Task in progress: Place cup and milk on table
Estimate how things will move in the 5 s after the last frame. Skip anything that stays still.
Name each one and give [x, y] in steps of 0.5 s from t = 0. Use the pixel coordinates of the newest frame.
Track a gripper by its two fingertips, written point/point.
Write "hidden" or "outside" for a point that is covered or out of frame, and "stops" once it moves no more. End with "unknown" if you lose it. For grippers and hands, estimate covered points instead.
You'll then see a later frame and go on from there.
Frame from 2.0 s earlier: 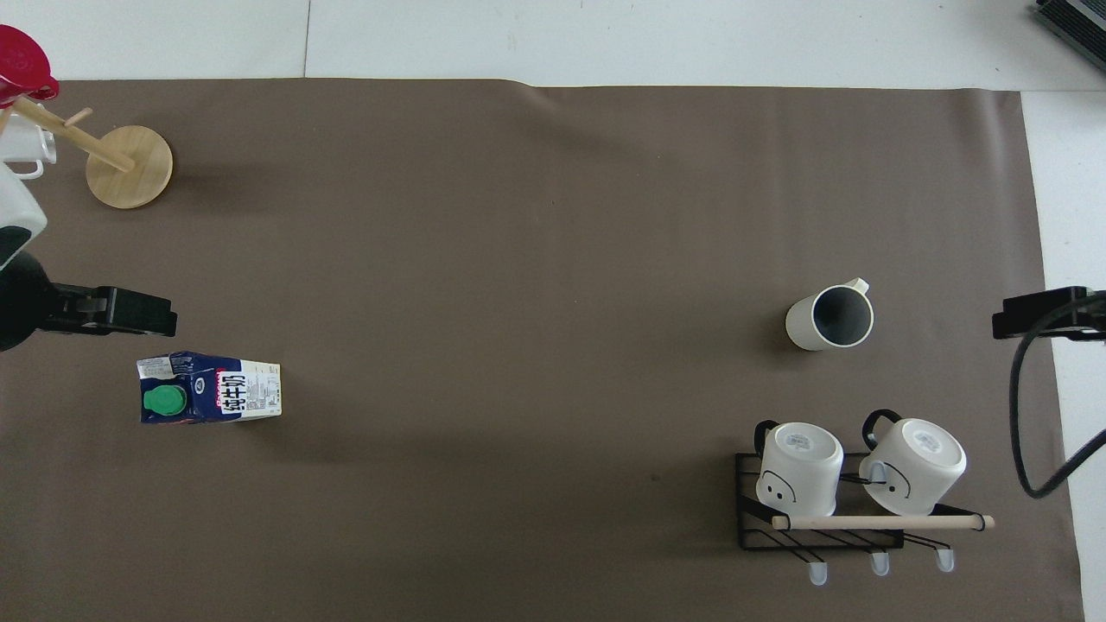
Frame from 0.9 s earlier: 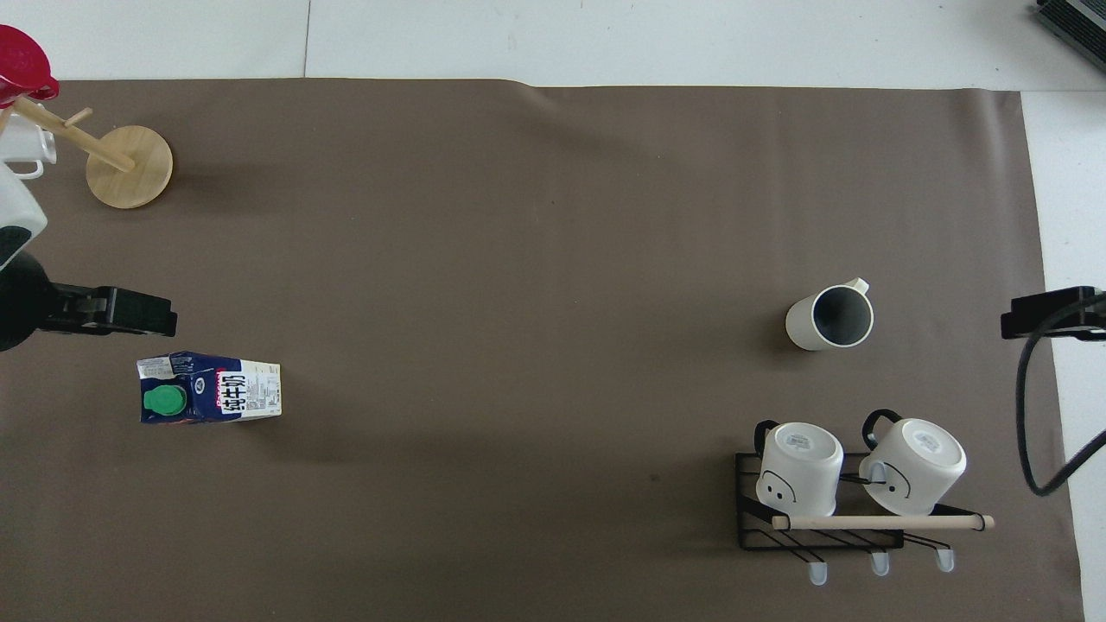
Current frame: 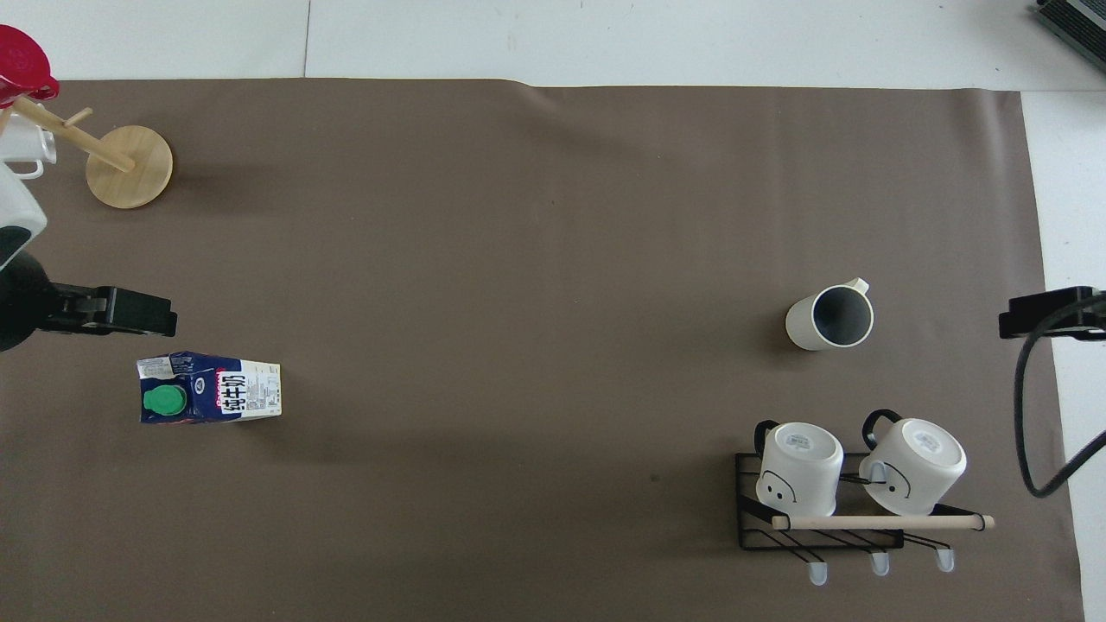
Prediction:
robot's left gripper: [165, 322]/[67, 321] [165, 322]/[67, 321] [165, 322]/[67, 321] [165, 322]/[67, 321] [159, 321]/[61, 321] [127, 319]/[27, 322] stops
robot's right gripper: outside/[1009, 325] outside/[1004, 314] [1064, 308]/[966, 304] [950, 295]/[867, 293] [877, 295]/[805, 294] [851, 310]/[785, 309] [838, 321]/[775, 320] [831, 321]/[780, 321] [805, 322]/[803, 322] [803, 318]/[800, 318] [810, 295]/[808, 295]

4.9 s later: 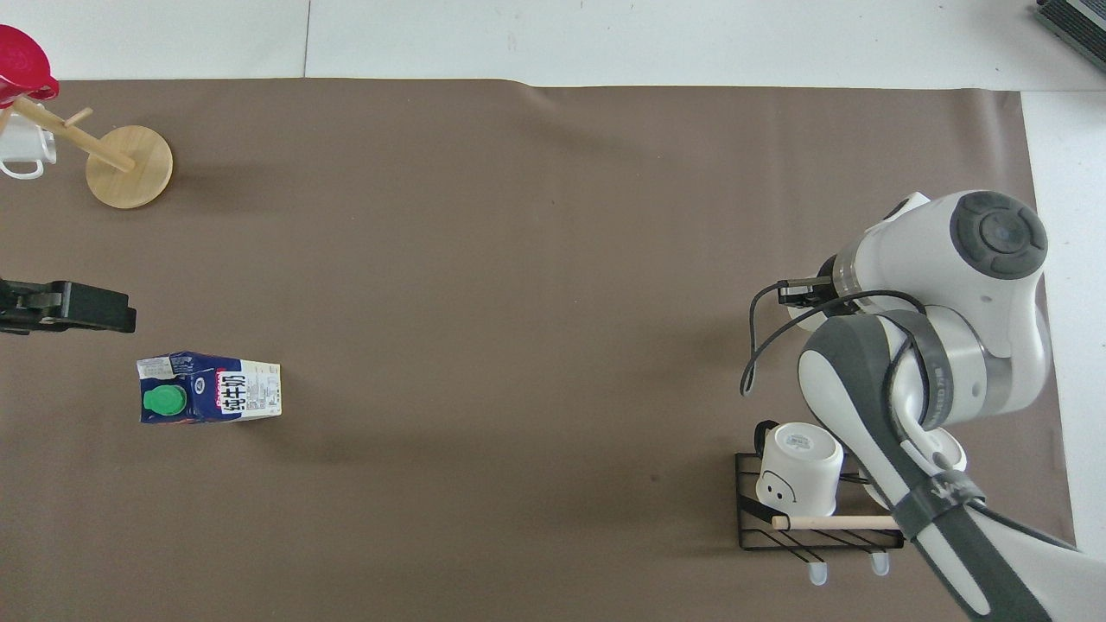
white cup with dark interior: [829, 302] [821, 294] [712, 311] hidden hidden hidden hidden hidden hidden [586, 347] [586, 347]
robot's left gripper: [123, 318]/[22, 322] [123, 318]/[22, 322] [122, 318]/[21, 322] [121, 318]/[21, 322] [123, 321]/[22, 324] [145, 349]/[49, 352] [181, 358]/[93, 360] [196, 380]/[112, 382] [204, 383]/[123, 386] [210, 381]/[131, 382] [217, 383]/[141, 383]
robot's right gripper: [805, 299]/[802, 299] [796, 292]/[793, 293] [684, 305]/[681, 305] [594, 328]/[591, 328] [555, 340]/[553, 340] [553, 348]/[551, 348] [559, 352]/[556, 352] [562, 354]/[556, 354] [583, 348]/[528, 352] [606, 312]/[536, 313] [681, 292]/[606, 288]

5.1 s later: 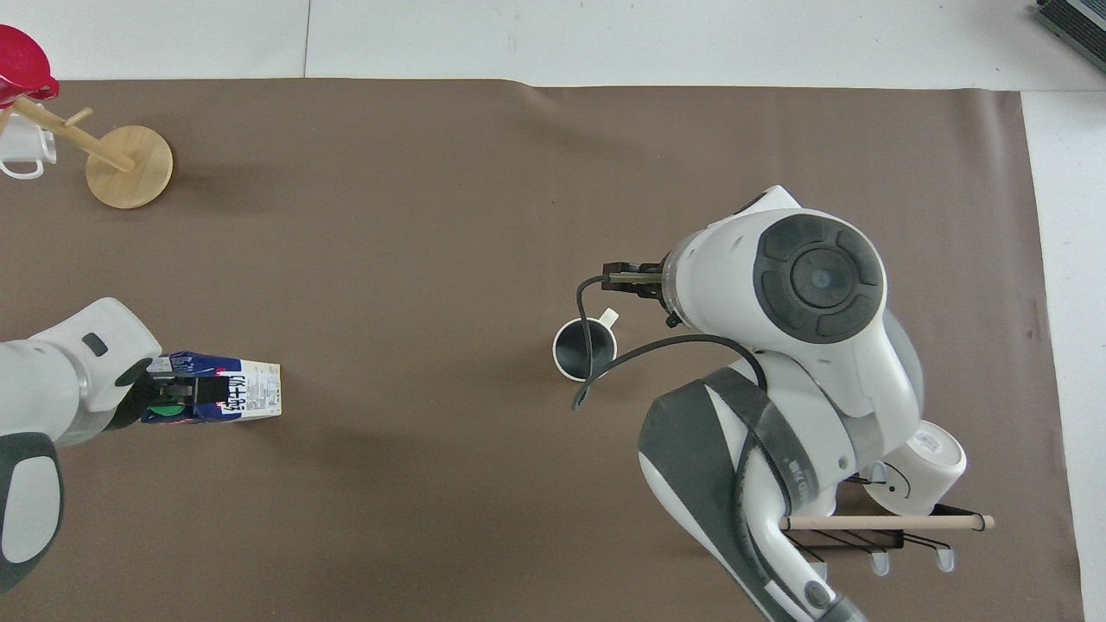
blue milk carton with green cap: [209, 387] [211, 385] [239, 375] [310, 361] [405, 351] [449, 347] [461, 345] stops
robot's left gripper: [217, 383]/[141, 383] [203, 382]/[165, 382] [200, 367]/[164, 368] [296, 352]/[259, 355] [417, 346]/[381, 349] [451, 333]/[417, 336] [461, 333]/[428, 337] [465, 335]/[432, 338] [479, 334]/[423, 339] [474, 321]/[394, 330] [354, 295]/[260, 300]
robot's right gripper: [705, 287]/[629, 279] [846, 279]/[763, 268] [961, 307]/[870, 297] [1047, 304]/[946, 291] [1089, 311]/[983, 301] outside/[1002, 300] [1090, 311]/[984, 301] [1095, 304]/[990, 292] stops

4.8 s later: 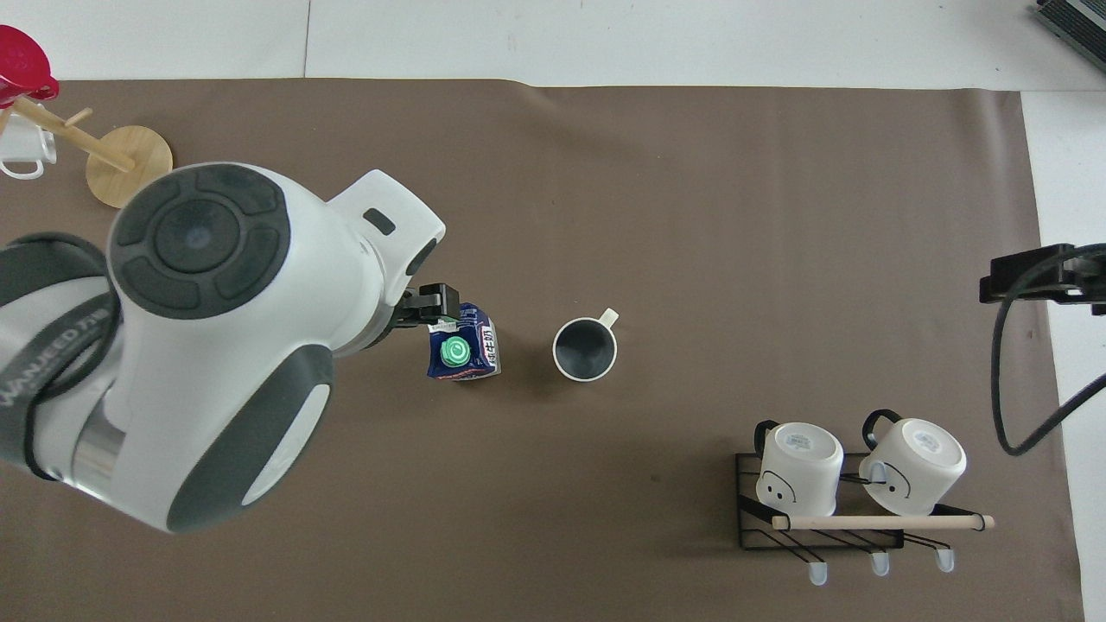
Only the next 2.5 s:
robot's left gripper: [425, 311]/[336, 318] [248, 284]/[148, 285] [142, 298]/[37, 299] [121, 305]/[15, 303] [120, 314]/[13, 311] [121, 318]/[15, 315]
robot's right gripper: [1094, 301]/[989, 290] [1096, 301]/[991, 290] [1094, 315]/[989, 308] [1095, 315]/[990, 308] [1095, 323]/[991, 317] [1100, 330]/[995, 323]

